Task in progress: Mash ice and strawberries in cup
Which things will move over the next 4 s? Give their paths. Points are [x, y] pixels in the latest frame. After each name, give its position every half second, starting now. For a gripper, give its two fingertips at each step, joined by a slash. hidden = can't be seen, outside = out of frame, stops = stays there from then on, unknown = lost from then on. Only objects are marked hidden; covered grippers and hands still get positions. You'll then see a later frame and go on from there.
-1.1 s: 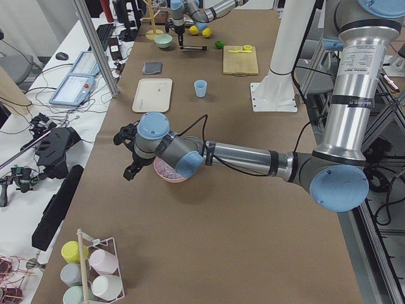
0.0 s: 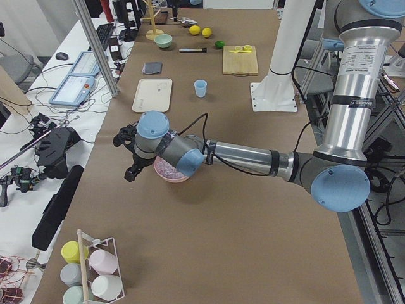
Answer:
robot's left gripper: [132, 178]/[147, 162] [133, 181]/[144, 163] [128, 192]/[139, 173] [130, 201]/[138, 181] [133, 204]/[139, 183] [133, 205]/[140, 184] [133, 203]/[139, 182] [128, 197]/[134, 176] [124, 193]/[129, 173]
robot's right gripper: [175, 23]/[175, 17] [184, 8]/[184, 2] [191, 8]/[190, 2] [192, 6]/[191, 0] [190, 9]/[190, 3] [188, 13]/[187, 7] stops

